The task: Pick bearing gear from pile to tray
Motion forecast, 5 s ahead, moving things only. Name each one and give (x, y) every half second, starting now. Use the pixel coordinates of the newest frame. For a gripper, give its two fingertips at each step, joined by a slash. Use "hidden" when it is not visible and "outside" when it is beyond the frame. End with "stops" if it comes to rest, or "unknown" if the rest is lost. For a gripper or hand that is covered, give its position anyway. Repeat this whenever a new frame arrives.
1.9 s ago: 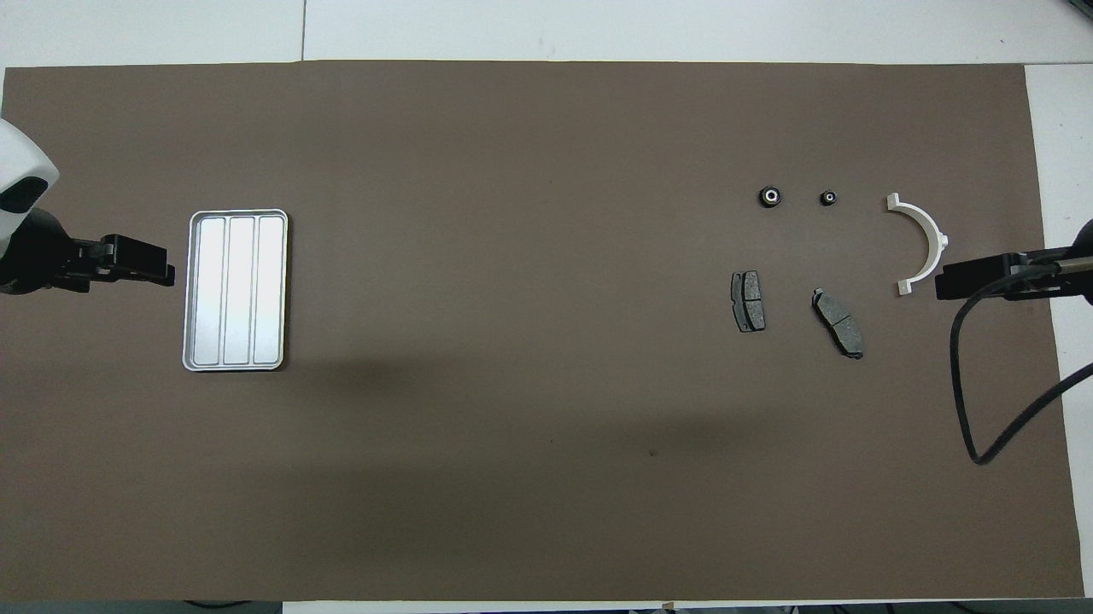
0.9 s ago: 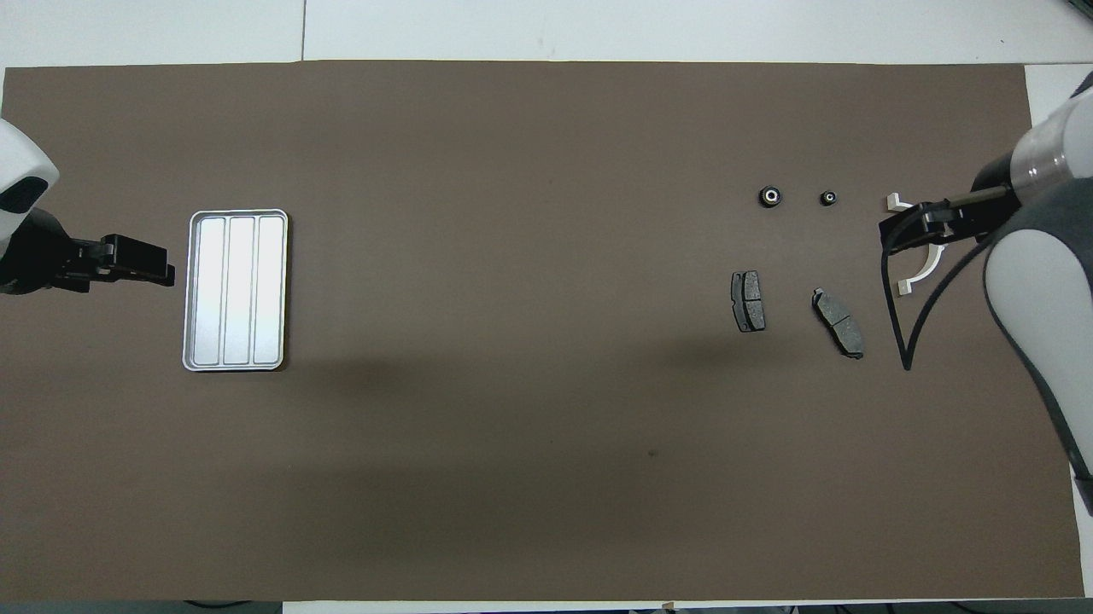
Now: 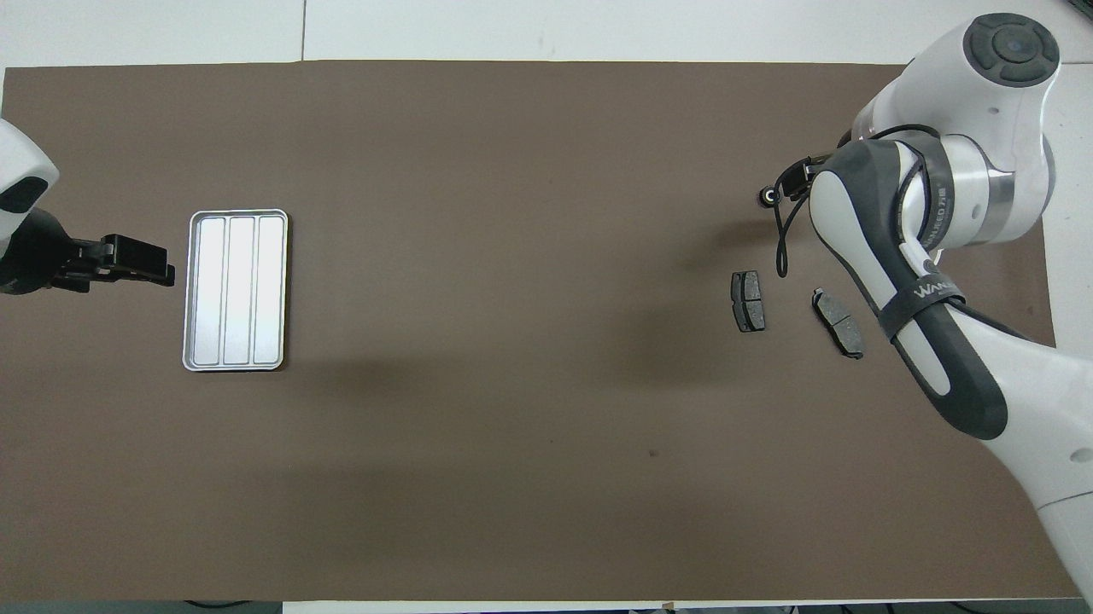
robot's left gripper: (164, 274)/(83, 281) (164, 274)/(83, 281) (164, 274)/(83, 281) (164, 274)/(83, 281) (164, 274)/(83, 281) (164, 274)/(84, 281) (162, 274)/(80, 281) (158, 272)/(77, 281) (157, 271)/(75, 283) (156, 272)/(74, 284) (206, 262)/(127, 285)
robot's right gripper: (853, 185)/(789, 195) (814, 188)/(756, 197) (799, 194)/(742, 202) (788, 196)/(746, 201) (774, 195)/(754, 198) (747, 184)/(725, 185) (625, 207)/(602, 203) (524, 265)/(503, 256) (484, 300)/(466, 288) (489, 300)/(464, 283) (575, 236)/(517, 207)

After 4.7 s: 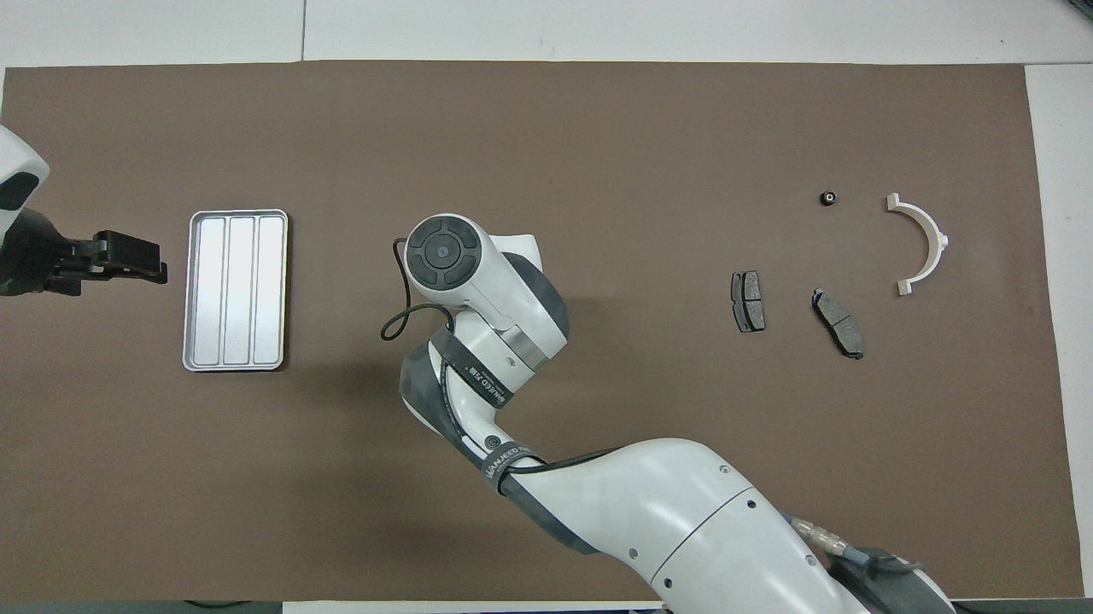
larger black bearing gear: hidden hidden (478, 297) (478, 297) (478, 297) hidden hidden (302, 281) (279, 291) (222, 315) (224, 323)
robot's left gripper: (157, 271)/(75, 285) (305, 249)/(233, 280) (455, 235)/(401, 272) (483, 261)/(436, 297) (489, 275)/(450, 304) (489, 278)/(454, 304) (473, 291)/(456, 304) (337, 272)/(314, 284) (226, 280)/(203, 288) (213, 304)/(190, 309) (236, 314)/(214, 319)
robot's right gripper: (509, 286)/(466, 256) (672, 193)/(604, 172) (797, 160)/(730, 157) (844, 157)/(781, 161) (849, 169)/(790, 174) (856, 177)/(797, 183) (848, 189)/(795, 194) (844, 192)/(797, 196) (836, 195)/(805, 198) (837, 198)/(812, 200) (835, 202)/(816, 204)

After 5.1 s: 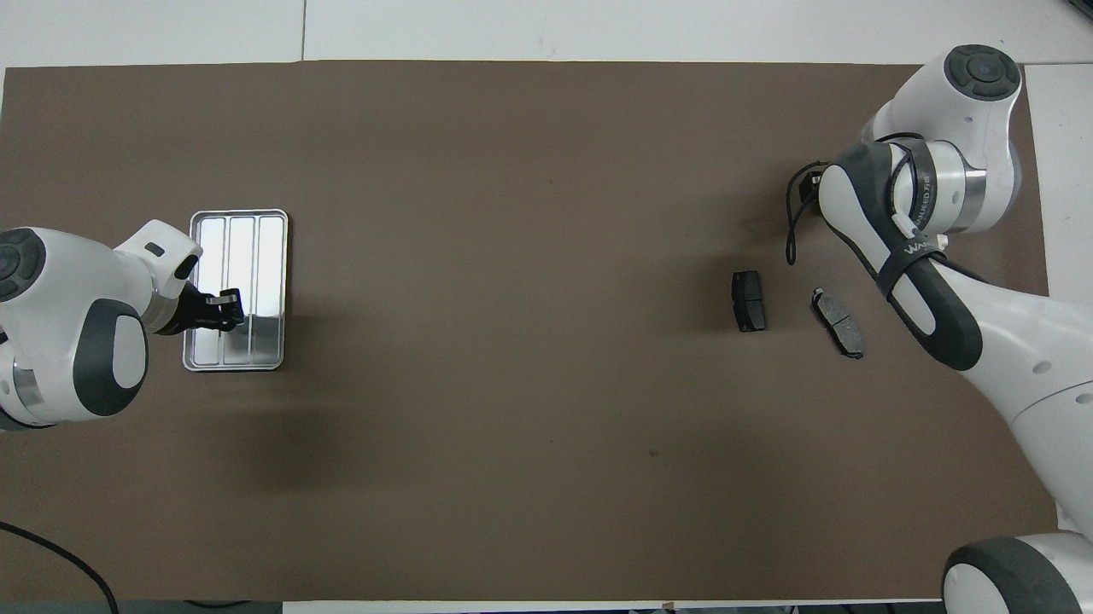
robot's left gripper: (237, 314)/(216, 319) (241, 318)/(220, 323) (252, 305)/(193, 318) (255, 276)/(194, 293) (272, 270)/(211, 289) (282, 262)/(221, 284) (397, 238)/(342, 274) (511, 257)/(464, 293) (506, 271)/(465, 301) (492, 285)/(480, 293) (452, 272)/(440, 281)
robot's right gripper: (835, 202)/(816, 204) (796, 212)/(777, 213) (656, 231)/(636, 226) (534, 274)/(517, 264) (498, 299)/(483, 288) (518, 290)/(478, 261) (695, 187)/(625, 167) (900, 141)/(818, 144) (1027, 186)/(929, 191) (1044, 259)/(944, 264) (1022, 270)/(928, 274)

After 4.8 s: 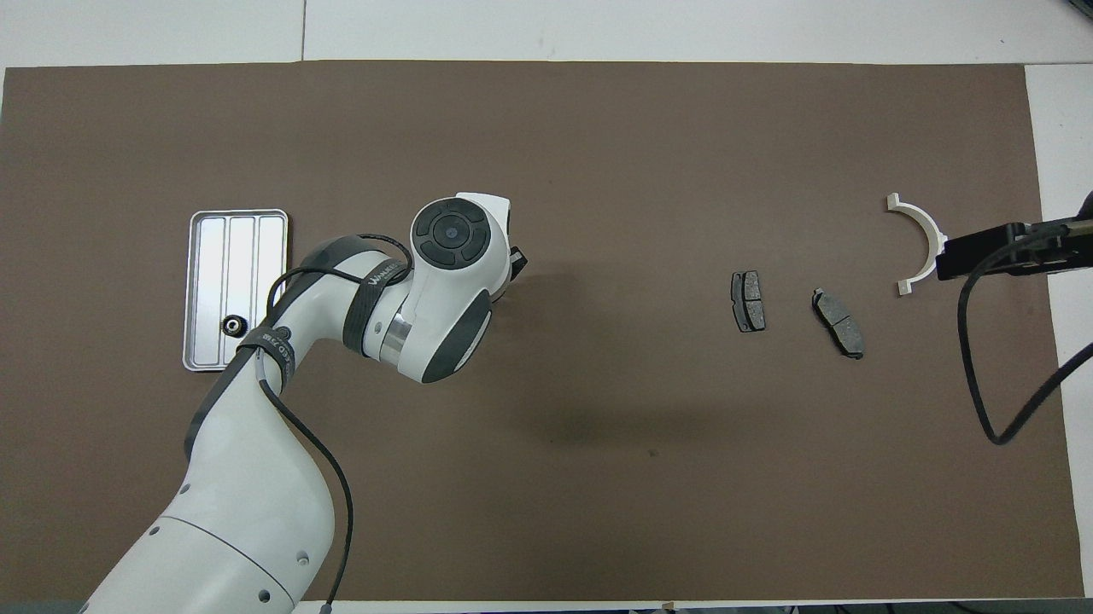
smaller black bearing gear: hidden (330, 261) (240, 261) (229, 266) (234, 268) stops
robot's left gripper: (483, 286)/(472, 295) (329, 250)/(315, 259) (231, 254)/(216, 260) (232, 256)/(217, 262) (236, 256)/(222, 262) (242, 262)/(227, 268) (244, 244)/(193, 264) (177, 248)/(104, 277) (111, 262)/(26, 292) (115, 264)/(28, 288) (117, 272)/(28, 293)
robot's right gripper: (1019, 265)/(925, 270) (1053, 276)/(954, 280) (1065, 286)/(967, 288) (1064, 286)/(966, 288) (1060, 287)/(962, 289) stops

